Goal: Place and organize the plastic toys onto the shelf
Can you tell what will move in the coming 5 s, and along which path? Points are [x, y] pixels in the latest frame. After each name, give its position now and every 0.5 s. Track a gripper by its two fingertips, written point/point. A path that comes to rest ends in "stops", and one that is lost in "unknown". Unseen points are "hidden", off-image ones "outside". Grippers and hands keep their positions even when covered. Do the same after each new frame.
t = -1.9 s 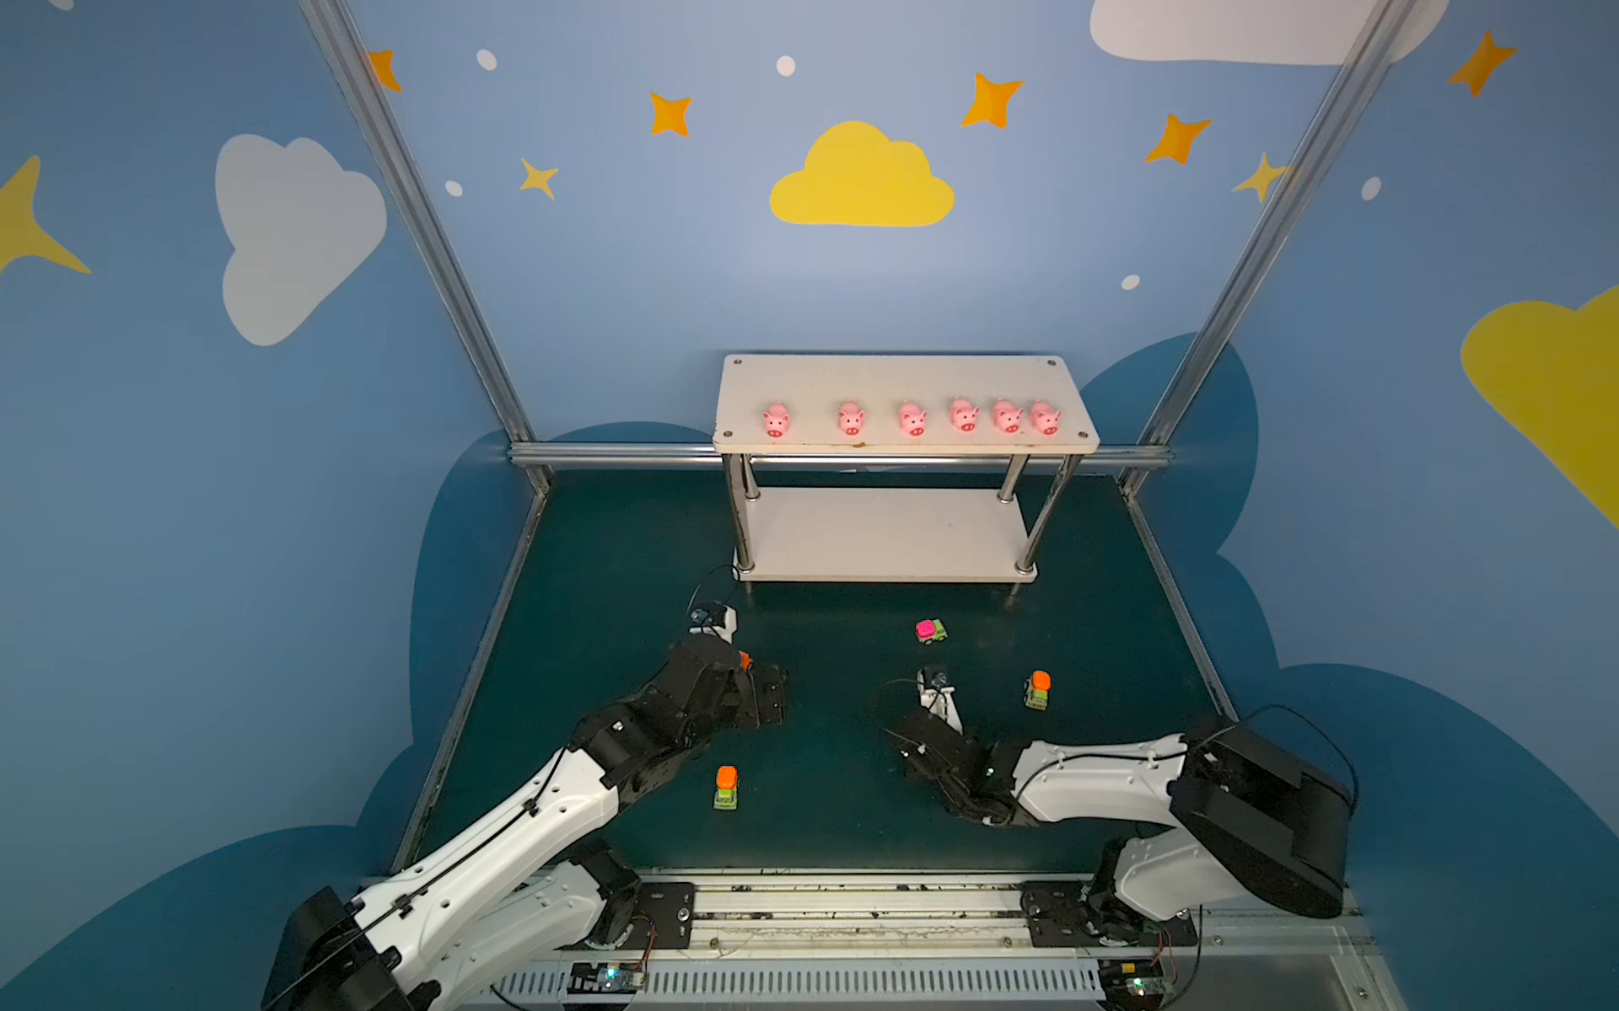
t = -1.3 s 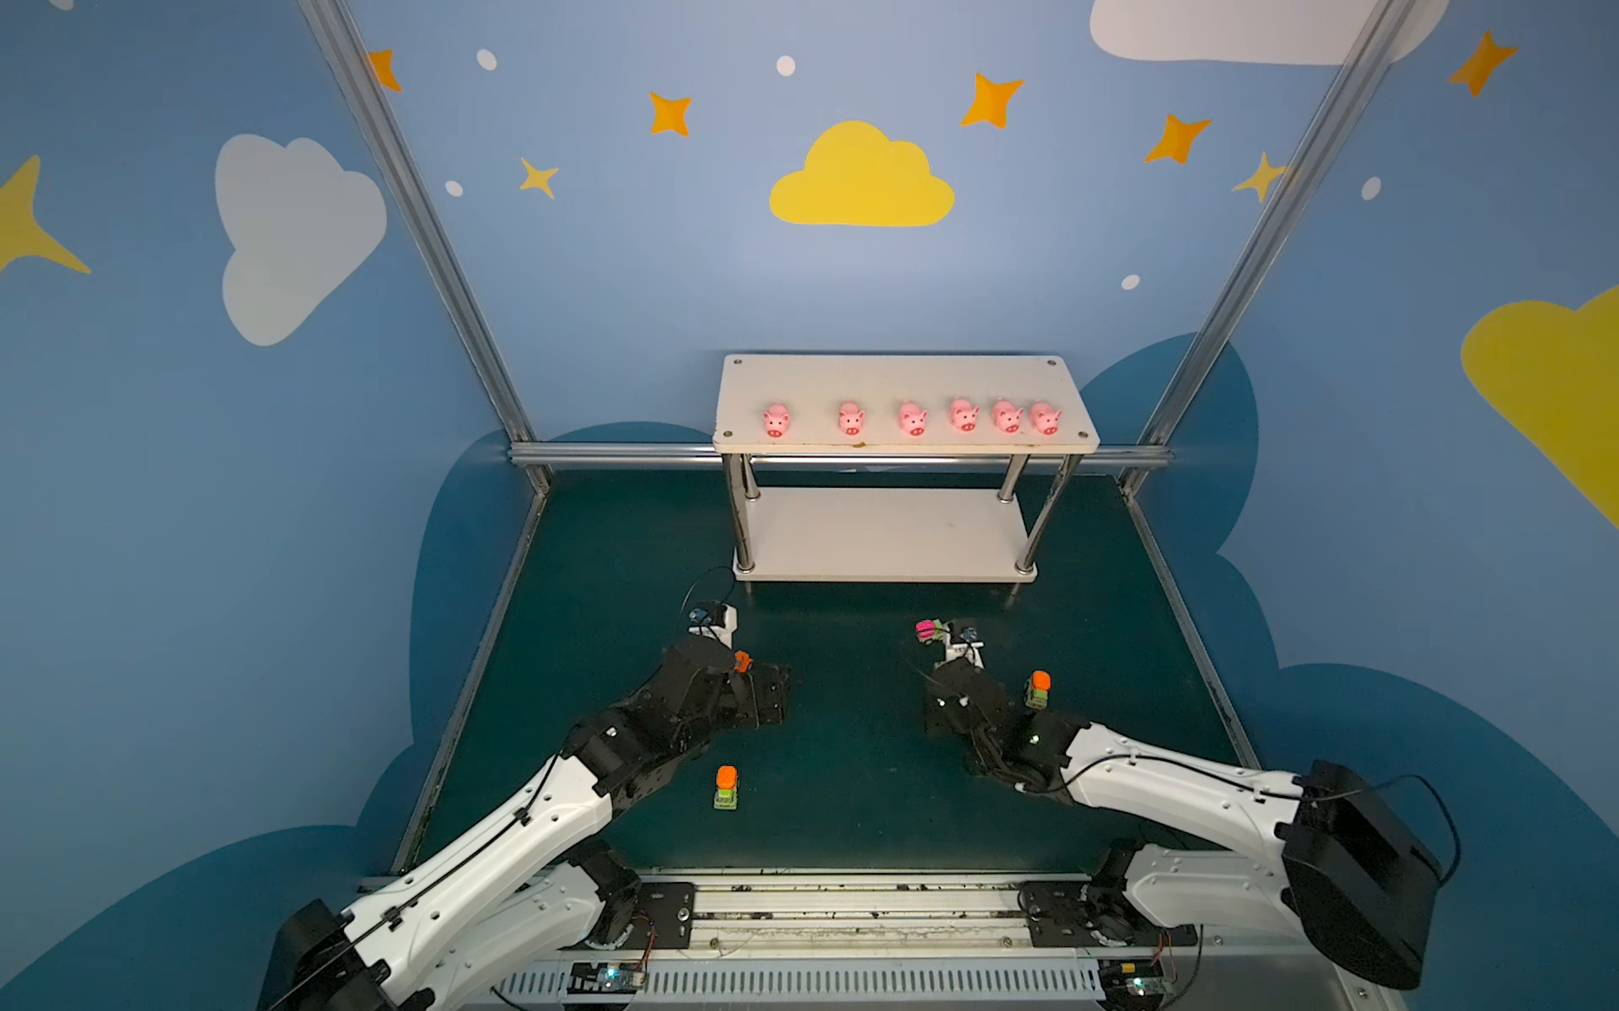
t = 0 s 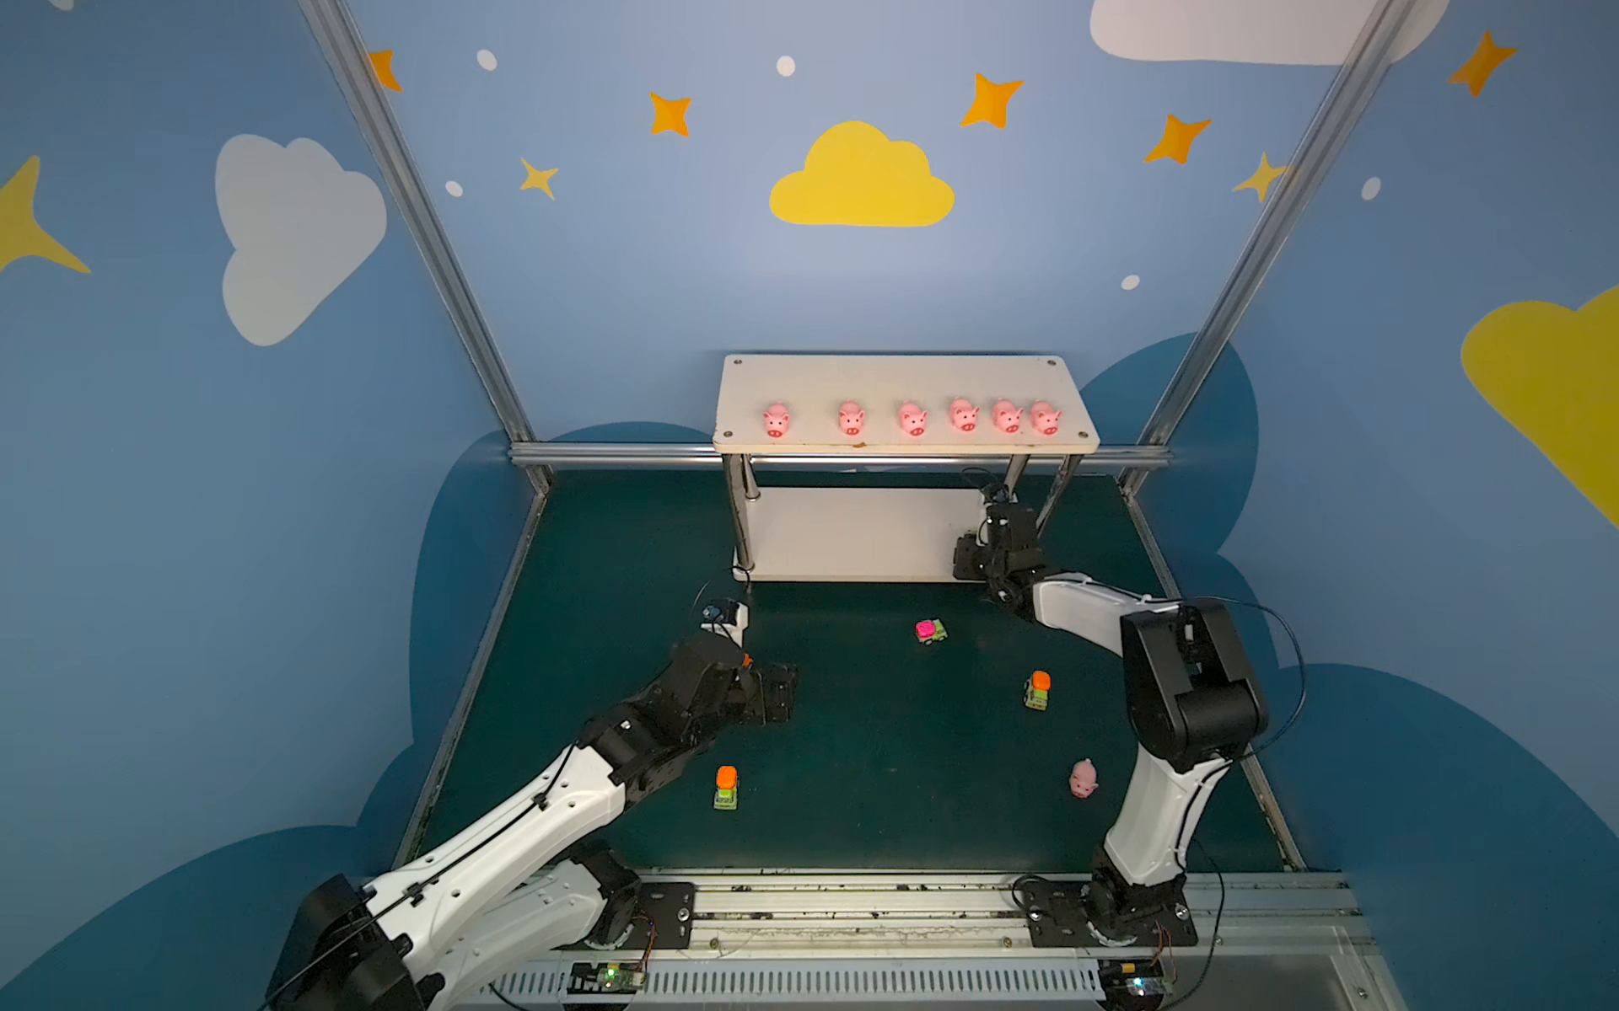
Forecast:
left gripper: [794, 670]/[792, 713] [797, 670]/[792, 713] [792, 667]/[787, 715] [781, 681]/[777, 728] [772, 692]/[769, 737] stops
right gripper: [961, 551]/[981, 546] [964, 551]/[984, 546] [956, 548]/[989, 543] [929, 582]/[961, 575] [917, 607]/[943, 595] [925, 619]/[941, 599] [933, 632]/[939, 603] [935, 632]/[939, 600] [931, 626]/[937, 595] [922, 622]/[934, 592] [913, 635]/[922, 603]

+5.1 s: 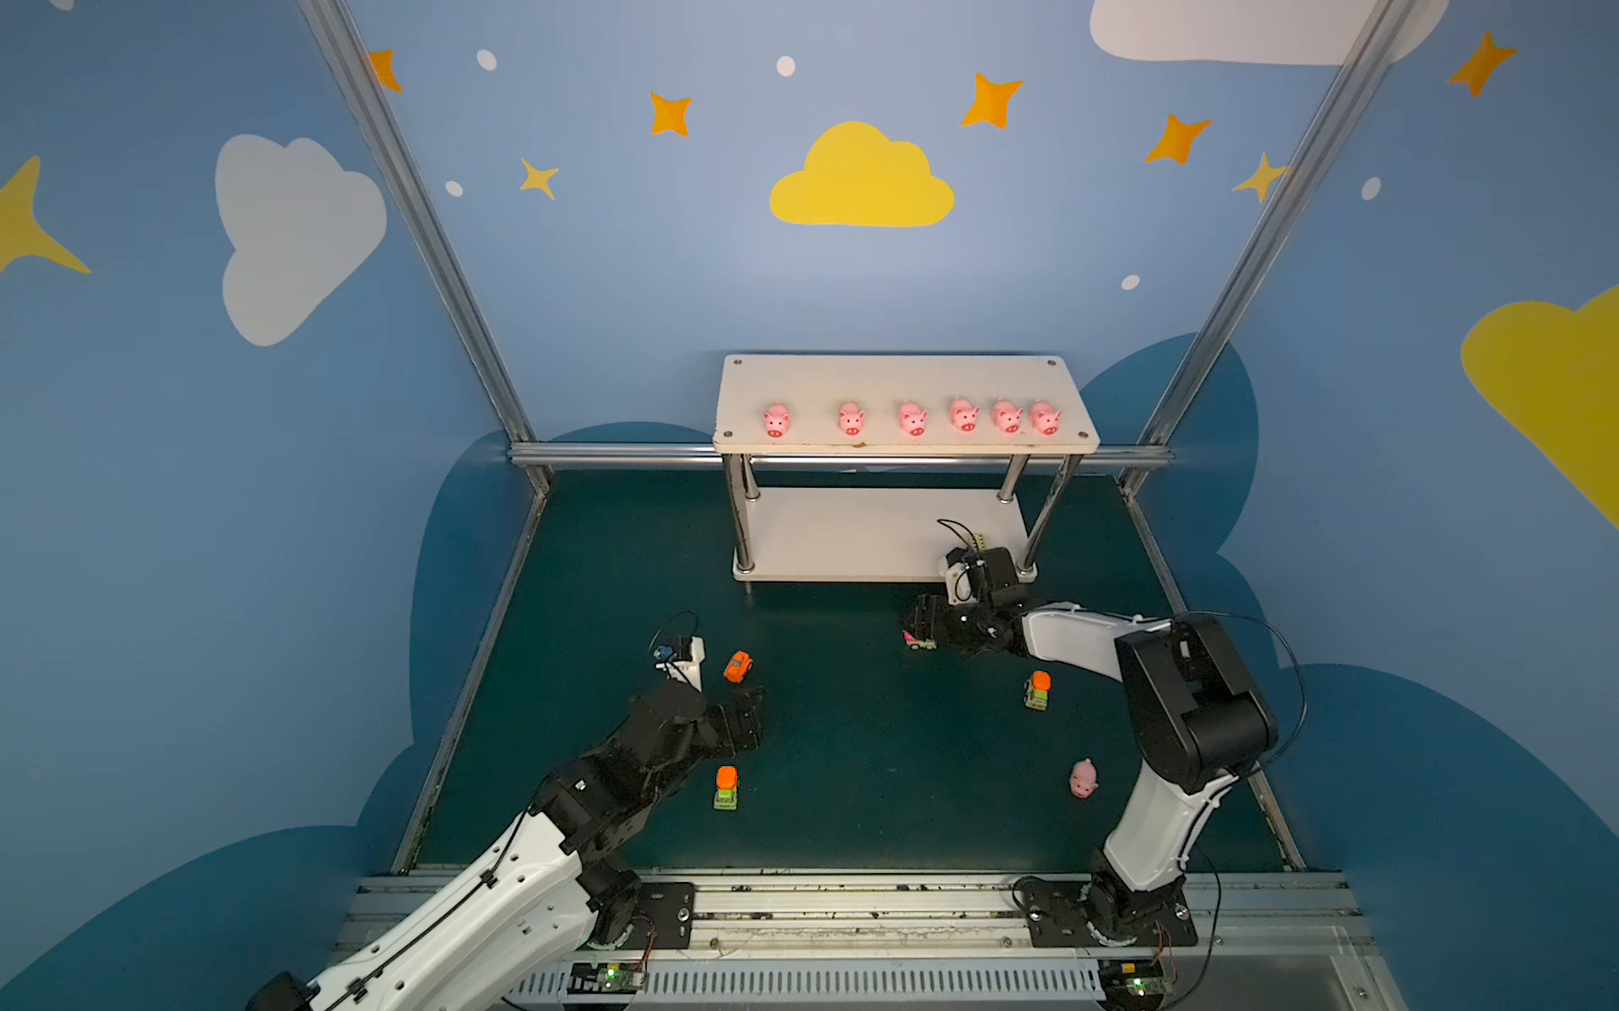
pink and green toy truck: [918, 637] hidden hidden [906, 647] [906, 647] [906, 647] hidden hidden [915, 600] [936, 548] hidden
right gripper: [911, 639]/[918, 607] [903, 651]/[913, 621] [895, 662]/[909, 635] [895, 657]/[918, 642] [896, 654]/[918, 642] [899, 652]/[919, 641] [901, 649]/[921, 639] [901, 645]/[921, 635] [905, 607]/[928, 600] [926, 554]/[949, 548] [928, 554]/[952, 548]

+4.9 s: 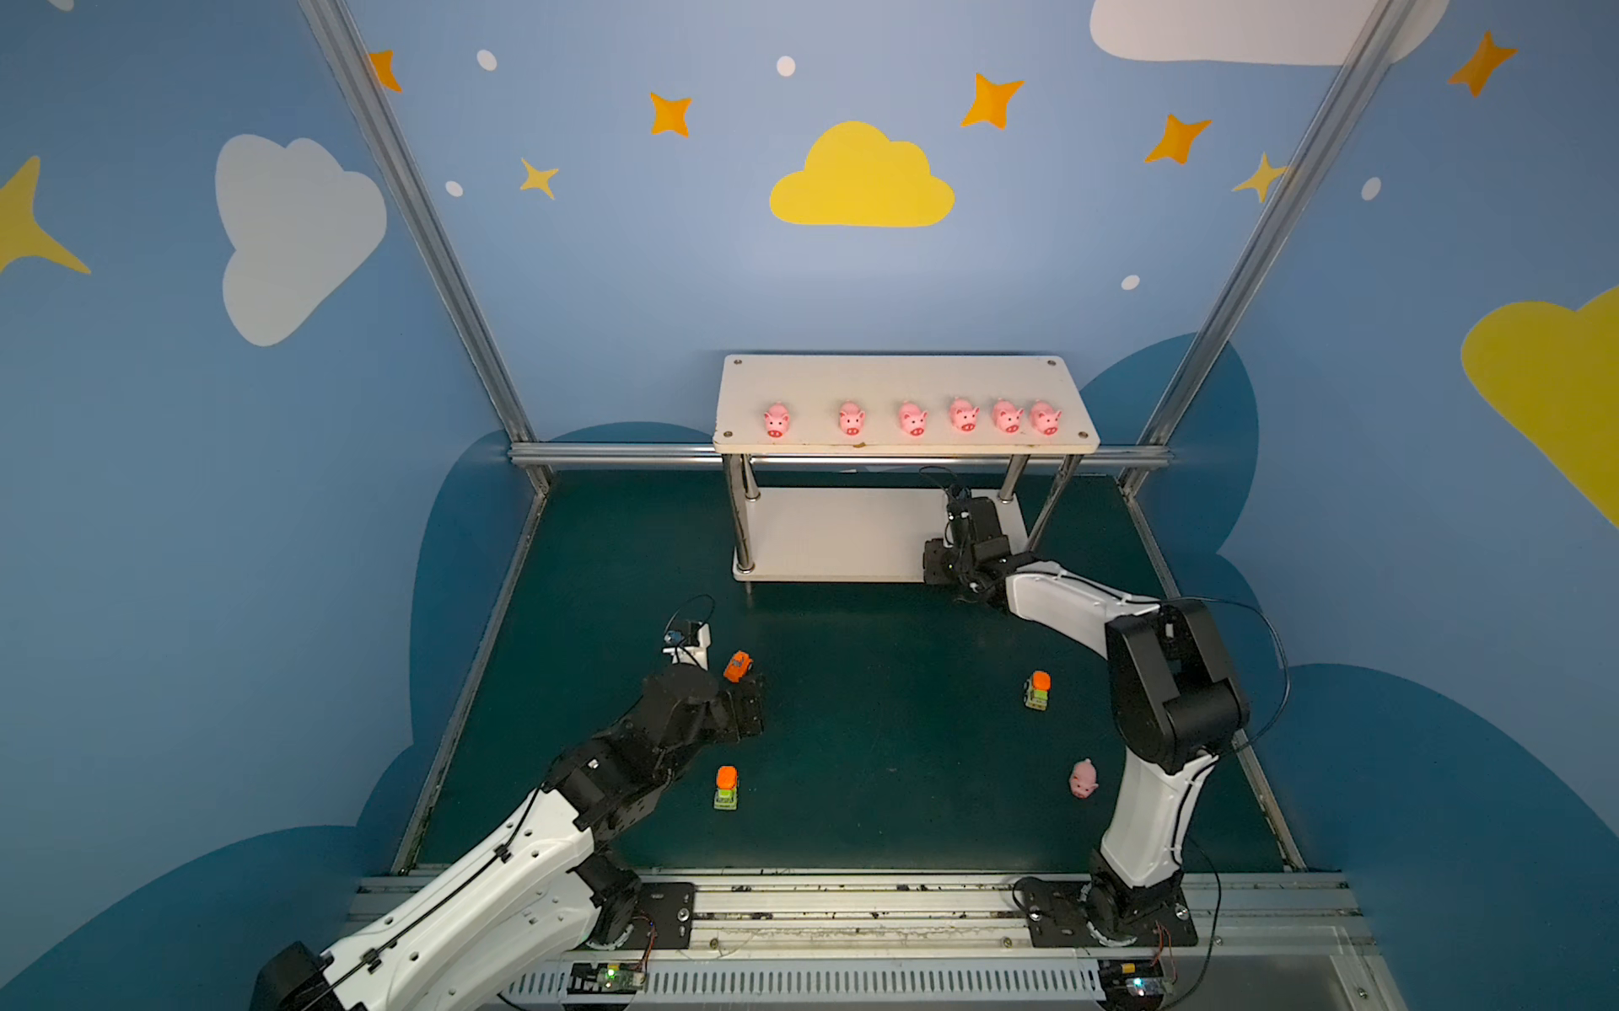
right gripper: [928, 554]/[951, 548] [926, 554]/[954, 548] [936, 577]/[965, 572] [977, 617]/[1005, 611] [1037, 714]/[1074, 731] [1054, 752]/[1098, 783] [1055, 758]/[1103, 793] [1056, 759]/[1102, 794] [1057, 761]/[1099, 792] [1057, 761]/[1093, 787] [1055, 761]/[1086, 780]

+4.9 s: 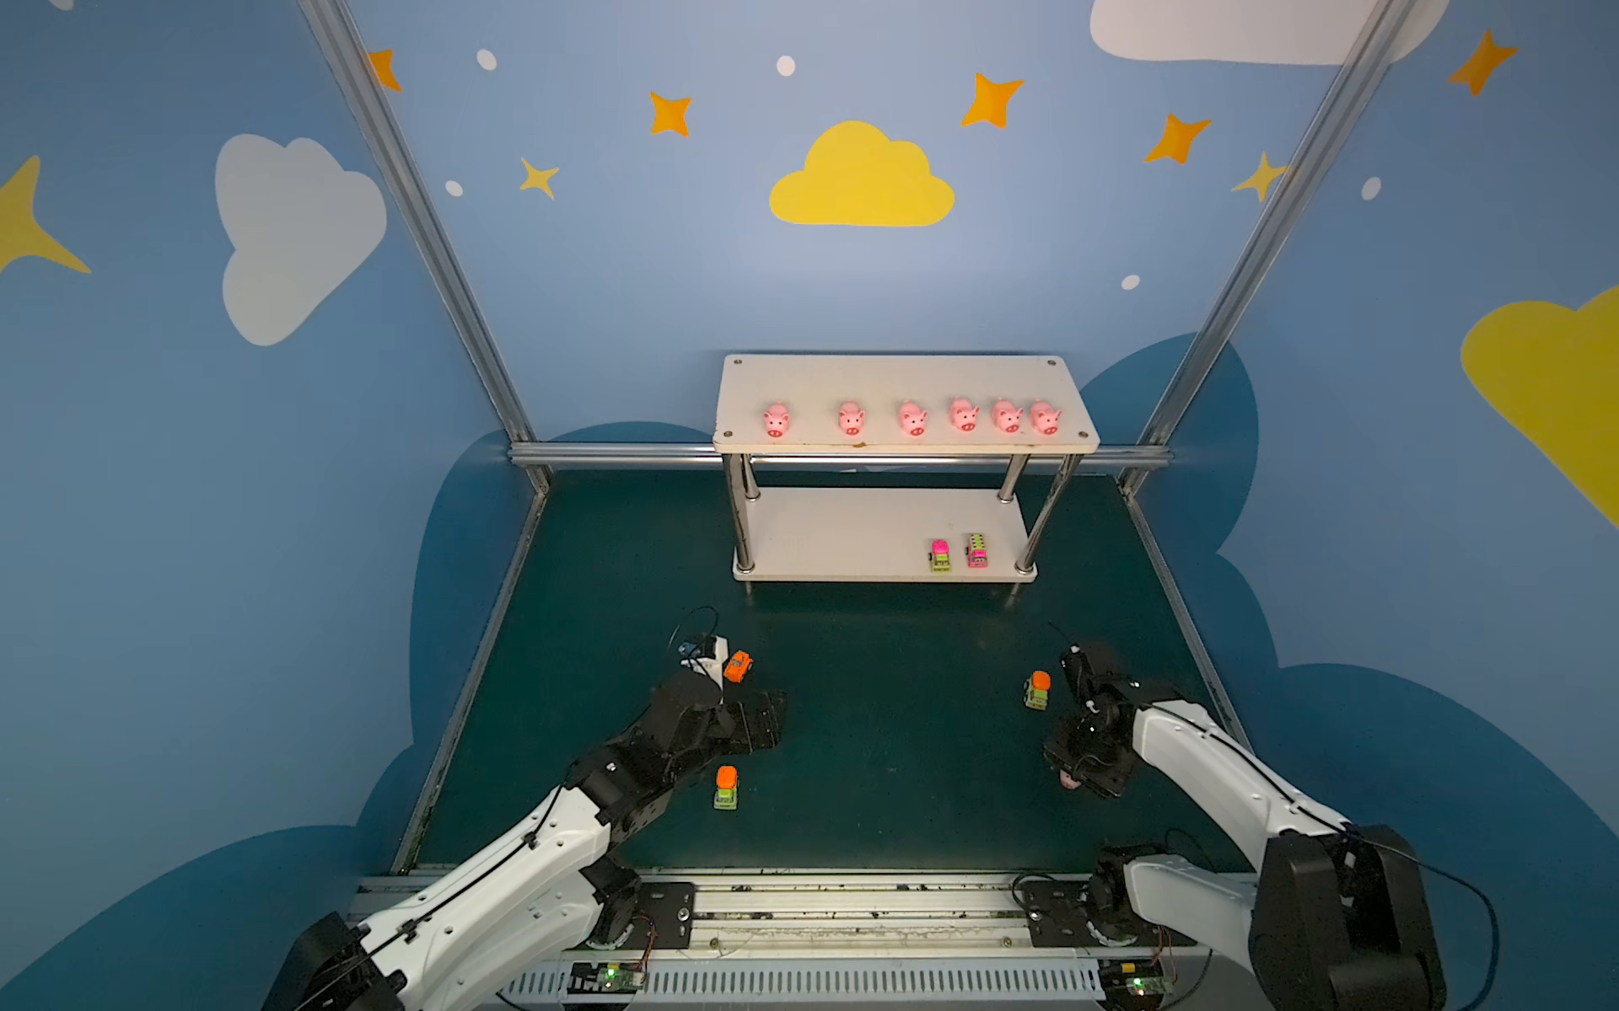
pink toy pig: [1073, 771] [1068, 768] hidden hidden hidden hidden [885, 402] [885, 404] [885, 408] hidden hidden
left gripper: [782, 695]/[777, 741] [777, 695]/[772, 743] [774, 692]/[769, 740] [770, 688]/[765, 736] [763, 681]/[760, 730] [759, 677]/[757, 727] stops
right gripper: [1055, 761]/[1088, 781] [1055, 761]/[1083, 778] [1026, 669]/[1048, 669] [976, 563]/[995, 551] [883, 450]/[905, 440] [842, 434]/[865, 424] [864, 415]/[889, 406] stops

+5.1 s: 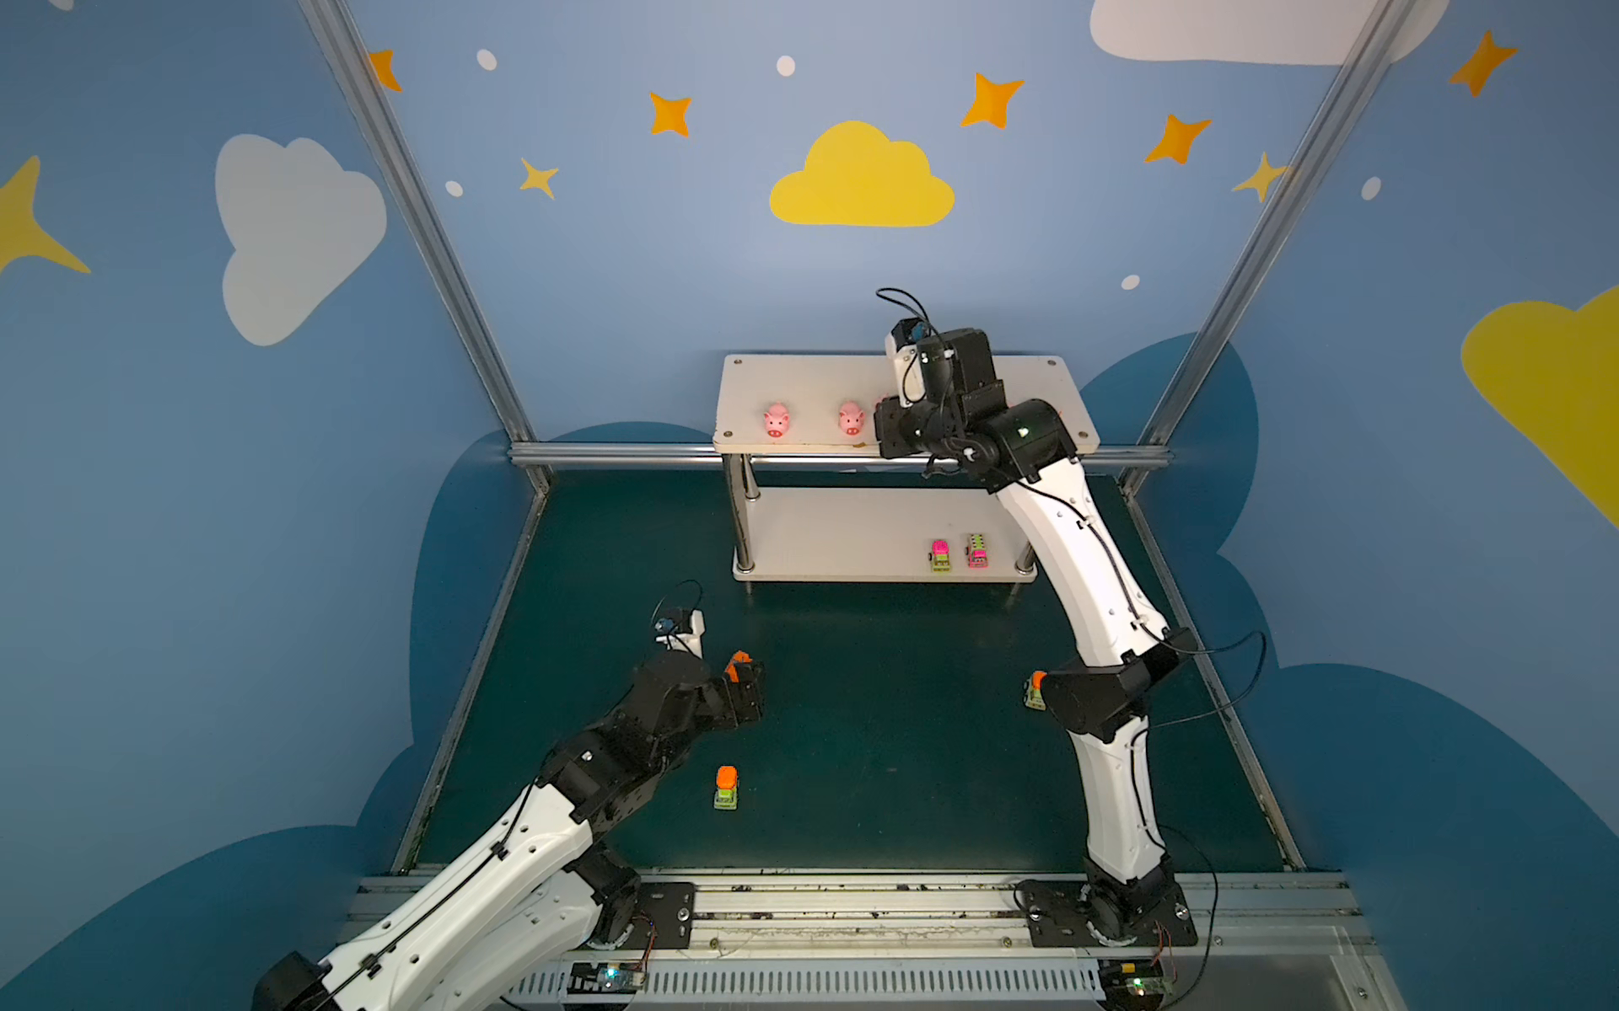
left gripper: [759, 667]/[756, 715] [756, 667]/[753, 715] [754, 667]/[751, 715] [753, 667]/[751, 717] [752, 667]/[751, 718] [748, 669]/[748, 719] [745, 669]/[745, 720] [747, 668]/[745, 721] [761, 683]/[758, 735] [791, 699]/[788, 745] [853, 689]/[849, 736]
right gripper: [875, 415]/[898, 407] [877, 415]/[902, 407] [882, 417]/[905, 409] [877, 418]/[901, 409] [871, 419]/[896, 409] [864, 418]/[895, 408] [861, 413]/[897, 403] [875, 412]/[910, 401] [938, 554]/[970, 542] [988, 661]/[1018, 648] [1008, 677]/[1038, 655]

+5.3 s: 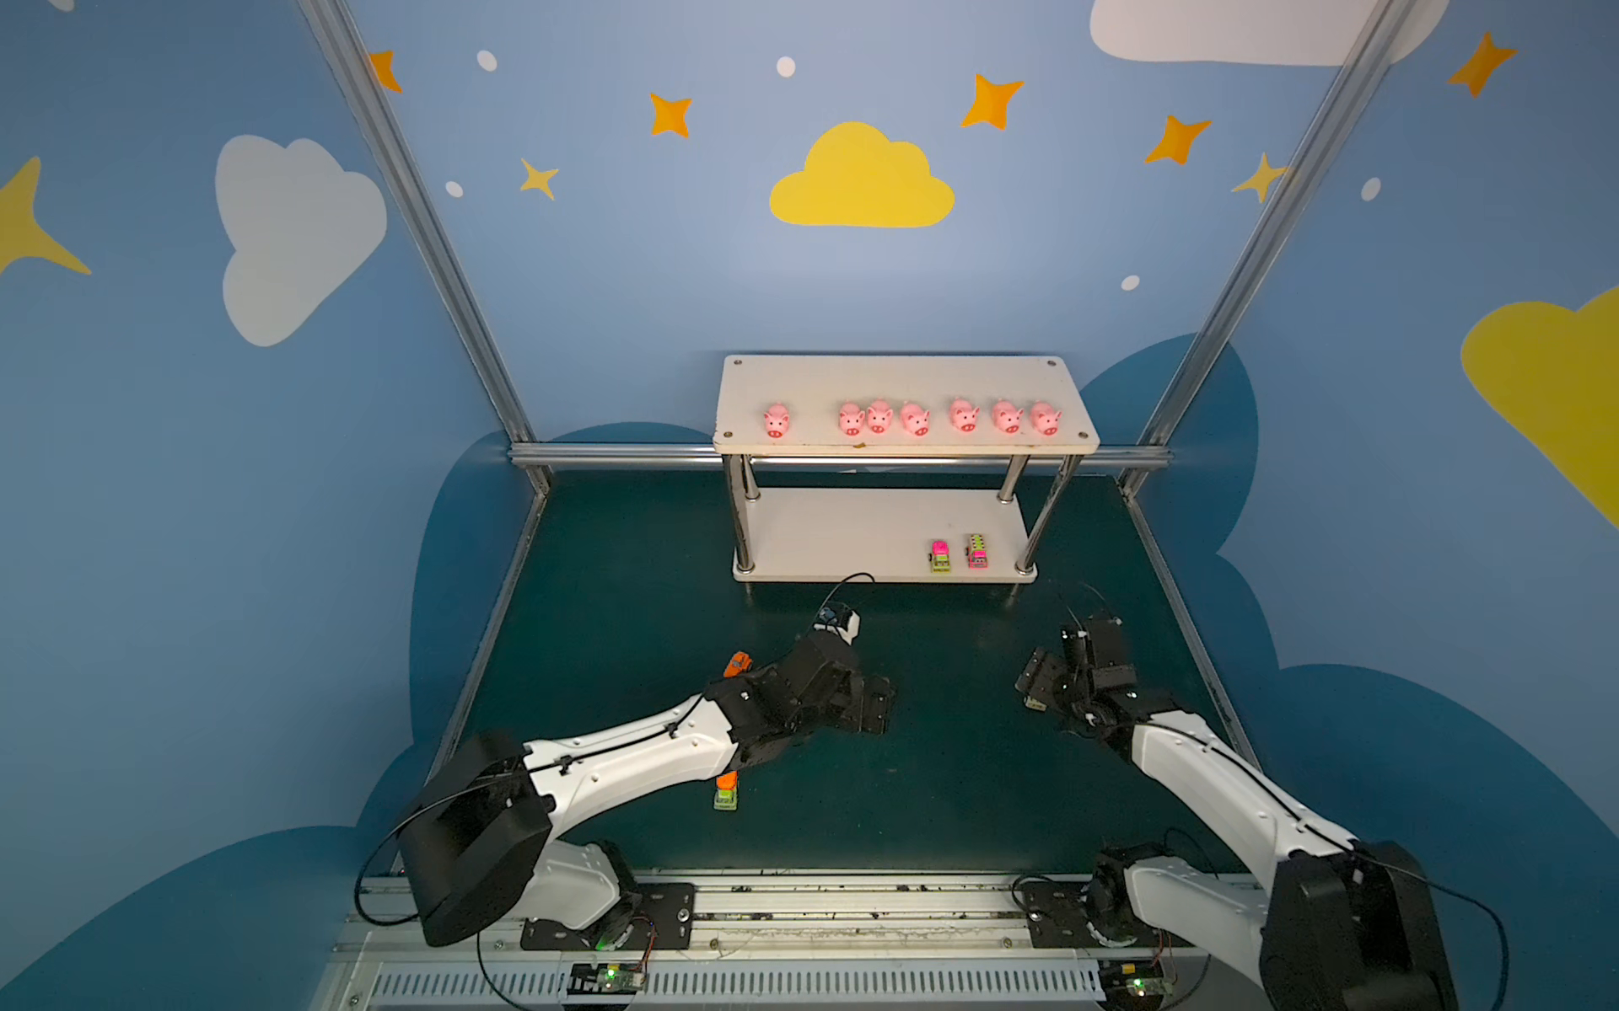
left gripper: [890, 682]/[885, 730] [891, 684]/[884, 734] [878, 689]/[871, 739] [857, 695]/[849, 746] [823, 701]/[817, 752] [785, 704]/[781, 756] [757, 703]/[757, 759] [749, 702]/[749, 759] stops
right gripper: [1019, 687]/[1050, 660] [1023, 694]/[1047, 670] [1020, 690]/[1040, 669] [1008, 681]/[1026, 662] [974, 644]/[993, 630] [932, 593]/[953, 584] [902, 558]/[923, 551] [888, 543]/[911, 535] stops

